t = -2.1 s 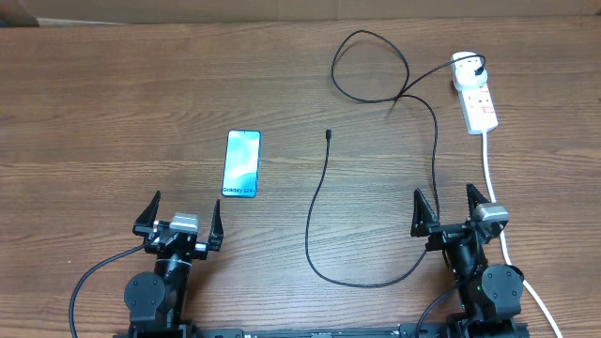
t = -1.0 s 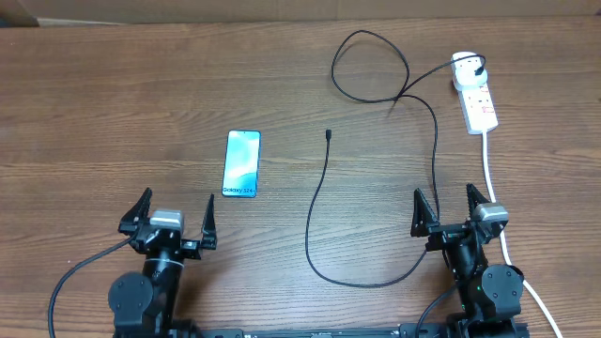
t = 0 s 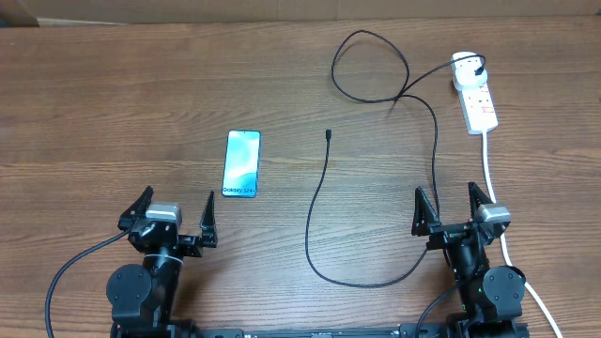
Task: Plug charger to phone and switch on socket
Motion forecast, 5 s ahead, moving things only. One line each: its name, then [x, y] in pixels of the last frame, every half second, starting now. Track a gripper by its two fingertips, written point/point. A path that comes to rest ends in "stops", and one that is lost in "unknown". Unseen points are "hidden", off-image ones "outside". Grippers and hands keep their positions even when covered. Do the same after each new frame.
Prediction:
robot's left gripper: [154, 189]/[208, 194] [154, 190]/[208, 194] [155, 169]/[209, 174] [161, 136]/[213, 142] [173, 138]/[223, 141] [187, 146]/[232, 145] [206, 128]/[244, 122] [226, 152]/[266, 146] [224, 148]/[266, 148] [224, 156]/[265, 159] [225, 157]/[265, 159]
robot's right gripper: [420, 190]/[468, 184] [418, 190]/[466, 183] [417, 191]/[465, 183] [422, 172]/[473, 163] [407, 141]/[456, 133] [402, 128]/[449, 123] [399, 131]/[445, 127] [395, 132]/[440, 131] [395, 133]/[440, 131] stops

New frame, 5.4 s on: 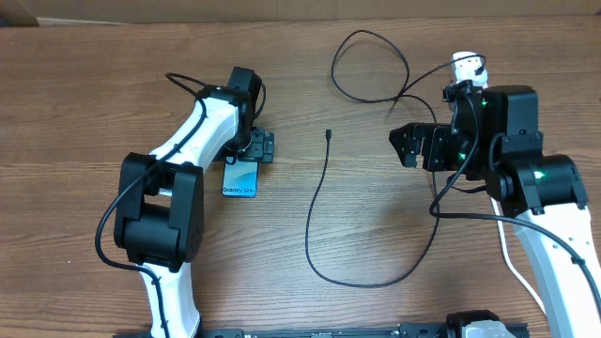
Galaxy smartphone with blue screen: [241, 163] [241, 163] [241, 163] [243, 164] [246, 165] [245, 165] [243, 158] [241, 150] [241, 142] [257, 134] [267, 131]
robot's left gripper: [223, 158]/[264, 159] [223, 161]/[263, 161] [224, 161]/[263, 161] [228, 163]/[264, 162] [231, 163]/[262, 163] [231, 166]/[259, 167] [228, 161]/[255, 161] [230, 148]/[257, 142] [233, 146]/[257, 131] [252, 140]/[271, 120] [263, 139]/[279, 116]
robot's right gripper: [393, 137]/[438, 136] [393, 137]/[438, 137] [393, 137]/[438, 137] [393, 137]/[438, 137] [393, 137]/[438, 137] [393, 137]/[438, 137] [393, 137]/[438, 137] [387, 137]/[430, 137] [377, 130]/[415, 134] [373, 127]/[410, 134] [374, 125]/[408, 134]

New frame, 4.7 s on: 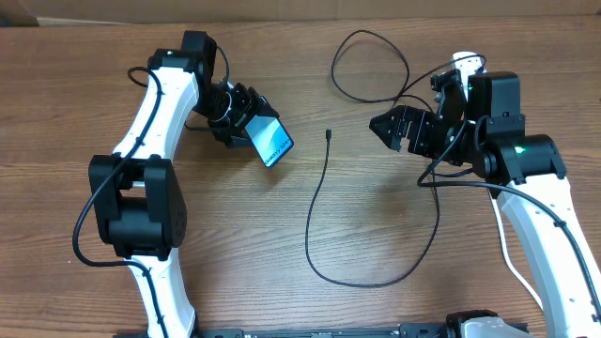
Galaxy smartphone with blue screen: [261, 133] [271, 130] [280, 127] [284, 125] [285, 124] [286, 123] [293, 111] [292, 112] [290, 115] [287, 118] [285, 123]
robot's left gripper: [257, 140]/[275, 118] [268, 138]/[282, 113] [276, 137]/[288, 109] [279, 136]/[289, 107] [279, 136]/[289, 107] [280, 134]/[289, 105] [290, 124]/[295, 92] [292, 121]/[296, 88] [286, 129]/[292, 98] [283, 132]/[289, 102] [282, 136]/[289, 106]
robot's right gripper: [373, 125]/[409, 134] [374, 121]/[406, 131] [360, 119]/[387, 127] [328, 125]/[354, 131] [305, 131]/[330, 136] [325, 119]/[352, 128] [358, 113]/[384, 126] [358, 114]/[384, 127] [339, 112]/[369, 117] [299, 123]/[330, 123] [287, 124]/[314, 123]

